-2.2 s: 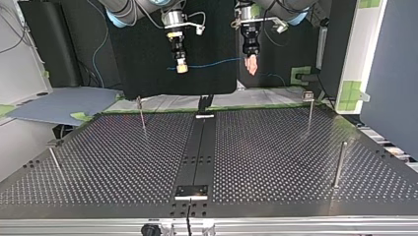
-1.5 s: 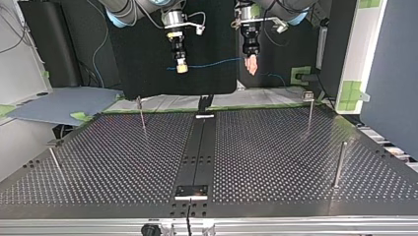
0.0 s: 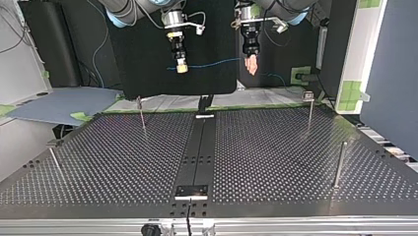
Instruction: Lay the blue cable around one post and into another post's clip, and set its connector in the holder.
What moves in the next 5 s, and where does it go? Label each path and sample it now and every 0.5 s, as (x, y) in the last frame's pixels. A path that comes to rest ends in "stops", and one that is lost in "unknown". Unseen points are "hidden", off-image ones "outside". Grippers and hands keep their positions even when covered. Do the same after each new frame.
blue cable: (223, 61) (223, 61) (224, 60) (225, 58) (226, 56) (227, 53) (226, 53) (225, 65) (226, 79) (232, 88) (249, 95)
robot's left gripper: (251, 64) (251, 64) (251, 64) (252, 64) (250, 58) (245, 55) (248, 49) (250, 60) (257, 74) (278, 84) (314, 98)
robot's right gripper: (182, 68) (182, 68) (182, 68) (182, 68) (186, 64) (187, 60) (186, 65) (180, 79) (178, 92) (175, 103) (184, 107)

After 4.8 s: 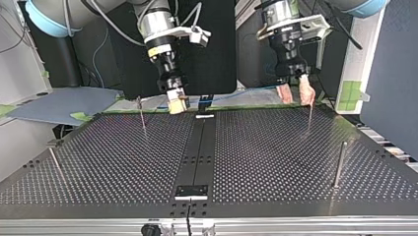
blue cable: (240, 91) (263, 100) (275, 112) (287, 125) (300, 131) (315, 135) (314, 141) (305, 150) (294, 154) (282, 152) (270, 151)
robot's left gripper: (295, 92) (331, 109) (333, 121) (361, 150) (386, 161) (409, 165) (394, 166) (376, 161) (366, 158) stops
robot's right gripper: (179, 105) (194, 109) (209, 114) (223, 119) (236, 126) (256, 130) (258, 140) (237, 150) (208, 149) (172, 151) (139, 162)

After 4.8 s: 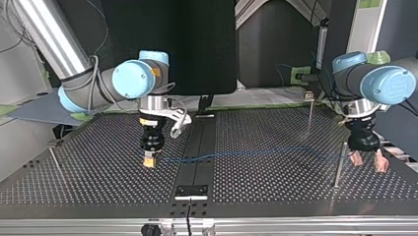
blue cable: (274, 150) (264, 152) (254, 153) (246, 144) (242, 135) (242, 128) (243, 122) (244, 116) stops
robot's left gripper: (367, 158) (362, 158) (361, 158) (361, 158) (360, 158) (359, 157) (356, 157) (354, 157) stops
robot's right gripper: (152, 158) (117, 167) (112, 149) (95, 124) (85, 101) (86, 92) (104, 76) (113, 62) (104, 71) (118, 83) (115, 91)

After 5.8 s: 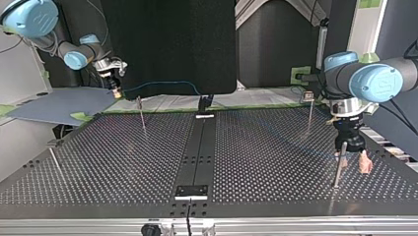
blue cable: (244, 113) (241, 109) (239, 104) (237, 102) (239, 101) (240, 104) (241, 109) (241, 109) (240, 109) (239, 111) (239, 113)
robot's right gripper: (119, 92) (128, 84) (126, 78) (118, 77) (132, 84) (135, 86) (136, 95) (130, 92) (127, 85) (118, 87) (109, 87)

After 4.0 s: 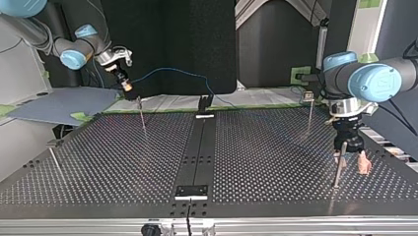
blue cable: (240, 109) (239, 111) (239, 113) (238, 116) (238, 119) (237, 126) (236, 127) (236, 127) (237, 123) (239, 119) (240, 119)
robot's left gripper: (351, 160) (349, 160) (349, 160) (347, 159) (348, 154) (352, 150) (352, 141) (349, 136) (346, 128) (337, 119) (351, 119)
robot's right gripper: (127, 85) (118, 87) (109, 87) (97, 88) (88, 92) (84, 96) (80, 100) (80, 100) (82, 99) (88, 94) (93, 94)

